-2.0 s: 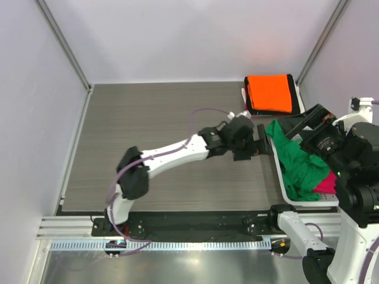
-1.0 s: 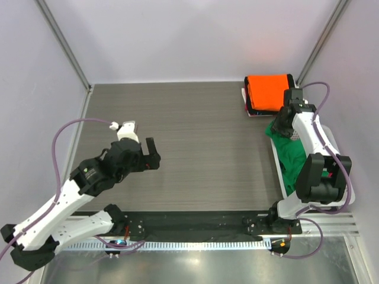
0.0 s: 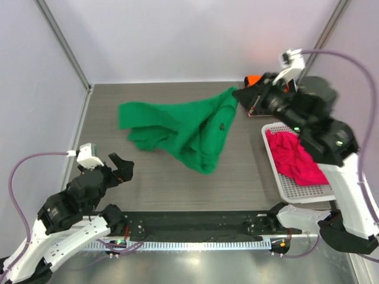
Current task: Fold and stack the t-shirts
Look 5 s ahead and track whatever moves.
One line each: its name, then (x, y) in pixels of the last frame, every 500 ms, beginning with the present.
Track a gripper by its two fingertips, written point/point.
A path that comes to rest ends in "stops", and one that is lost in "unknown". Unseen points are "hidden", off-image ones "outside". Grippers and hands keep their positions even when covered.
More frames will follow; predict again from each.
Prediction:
green t-shirt: (186, 130) (173, 162) (173, 162) (171, 162) (181, 158) (187, 156) (187, 156) (187, 156) (187, 156) (189, 151) (183, 158)
robot's left gripper: (113, 167)/(133, 161) (110, 167)/(133, 160) (112, 167)/(136, 161) (111, 168)/(134, 161) (99, 167)/(114, 152) (116, 170)/(125, 159) (131, 171)/(138, 162) (137, 165)/(139, 163) (135, 158)/(135, 158) (99, 120)/(99, 119) (46, 124)/(46, 124)
robot's right gripper: (231, 91)/(233, 91) (227, 148)/(243, 152) (201, 194)/(216, 195) (198, 193)/(198, 193) (231, 126)/(231, 126) (229, 152)/(229, 152) (226, 153)/(226, 153) (226, 154)/(226, 154) (227, 152)/(227, 152) (251, 110)/(251, 110) (350, 129)/(350, 129)

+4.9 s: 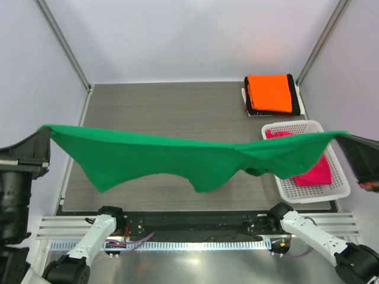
green t-shirt: (184, 157) (181, 167) (177, 165) (174, 161) (174, 162) (174, 161) (174, 161) (174, 161) (177, 155) (181, 144) (182, 142)
robot's left gripper: (48, 123)/(48, 123) (101, 100)/(101, 100) (105, 142)/(120, 128) (114, 158)/(128, 144) (109, 160)/(125, 147) (108, 161)/(125, 148) (109, 161)/(125, 148) (115, 141)/(128, 128) (120, 130)/(132, 118) (130, 116)/(142, 106) (101, 137)/(115, 122)
robot's right gripper: (334, 127)/(334, 127) (260, 66)/(260, 66) (222, 111)/(241, 111) (196, 121)/(211, 124) (184, 111)/(197, 115) (173, 100)/(183, 107) (182, 91)/(195, 98) (189, 117)/(203, 121) (203, 107)/(216, 113) (209, 96)/(222, 102) (211, 91)/(228, 98)

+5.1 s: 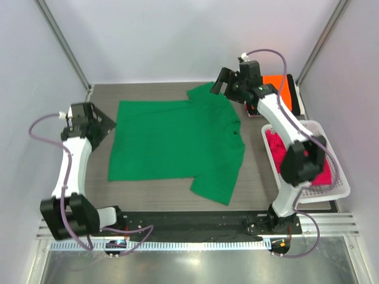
green t-shirt: (182, 142) (182, 142) (182, 142) (182, 142) (182, 142) (179, 138) (180, 130) (181, 126) stops
robot's left gripper: (101, 142)/(114, 126) (109, 185)/(116, 170) (112, 179)/(115, 172) (113, 175)/(113, 175) (114, 174)/(114, 174) (114, 165)/(114, 165) (114, 150)/(114, 150) (116, 142)/(116, 142) (113, 140)/(121, 130) (108, 155)/(119, 140) (113, 164)/(122, 149)
robot's right gripper: (211, 92)/(228, 98) (226, 167)/(244, 174) (229, 178)/(246, 186) (222, 195)/(238, 199) (225, 198)/(225, 198) (227, 175)/(227, 175) (228, 136)/(228, 136) (227, 118)/(227, 118) (218, 102)/(232, 105) (231, 131)/(247, 135) (233, 147)/(247, 151)

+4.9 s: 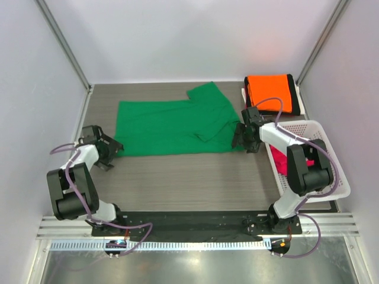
green t-shirt: (181, 125) (180, 124) (181, 124) (184, 147) stops
white perforated basket: (305, 161) (305, 161) (305, 161) (314, 160) stops
red t-shirt: (299, 158) (299, 158) (299, 158) (306, 159) stops
robot's left gripper: (113, 165)/(122, 150) (117, 150)/(117, 150) (109, 143)/(109, 143) (105, 179)/(111, 162) (101, 165)/(113, 147) (103, 166)/(117, 150) (101, 165)/(117, 149) (103, 142)/(114, 129) (114, 125)/(122, 117) (120, 120)/(124, 116) (125, 119)/(125, 119)
robot's right gripper: (233, 147)/(247, 152) (238, 141)/(238, 141) (243, 136)/(243, 136) (240, 169)/(255, 178) (231, 133)/(247, 140) (213, 96)/(225, 98) (215, 99)/(219, 99) (216, 100)/(216, 100) (213, 104)/(213, 104) stops

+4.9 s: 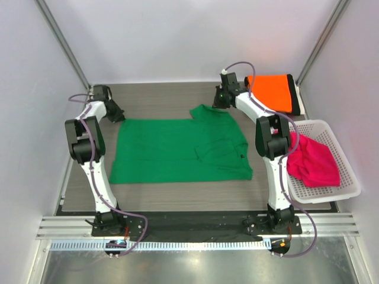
green t-shirt: (184, 149) (182, 150) (182, 156) (182, 159) (181, 160) (181, 160) (181, 159) (177, 147) (182, 145) stops
robot's left gripper: (125, 119)/(125, 119) (119, 117)/(119, 117) (116, 135)/(116, 135) (113, 140)/(113, 140) (111, 147)/(112, 146) (97, 151)/(112, 138) (125, 160)/(140, 153) (143, 176)/(157, 169) (191, 183)/(206, 175) (190, 165)/(207, 156) (143, 174)/(160, 167)
robot's right gripper: (213, 107)/(213, 107) (220, 106)/(220, 106) (230, 133)/(230, 133) (235, 147)/(235, 147) (240, 159)/(242, 160) (233, 159)/(246, 165) (216, 158)/(229, 164) (199, 113)/(210, 119) (182, 97)/(191, 103) (179, 93)/(190, 99) (195, 125)/(211, 130)

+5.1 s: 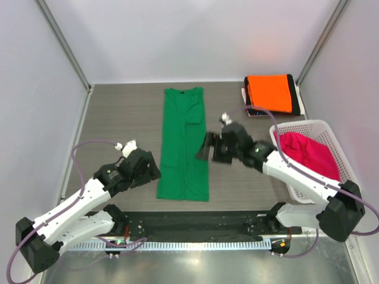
green t-shirt: (184, 145) (184, 145) (184, 145) (185, 147) (186, 140) (185, 129) stops
robot's left gripper: (143, 179)/(159, 172) (149, 194)/(161, 188) (156, 195)/(162, 191) (163, 198)/(163, 198) (168, 175)/(168, 175) (162, 137)/(162, 137) (162, 129)/(162, 129) (149, 122)/(161, 117) (131, 160)/(145, 155) (140, 167)/(155, 159) (152, 166)/(166, 158)
robot's right gripper: (196, 154)/(212, 157) (203, 197)/(214, 199) (204, 196)/(209, 197) (209, 199)/(210, 199) (212, 177)/(212, 177) (213, 134)/(213, 134) (207, 126)/(208, 126) (199, 114)/(212, 116) (173, 136)/(187, 135) (210, 146)/(226, 149) (211, 157)/(225, 161)

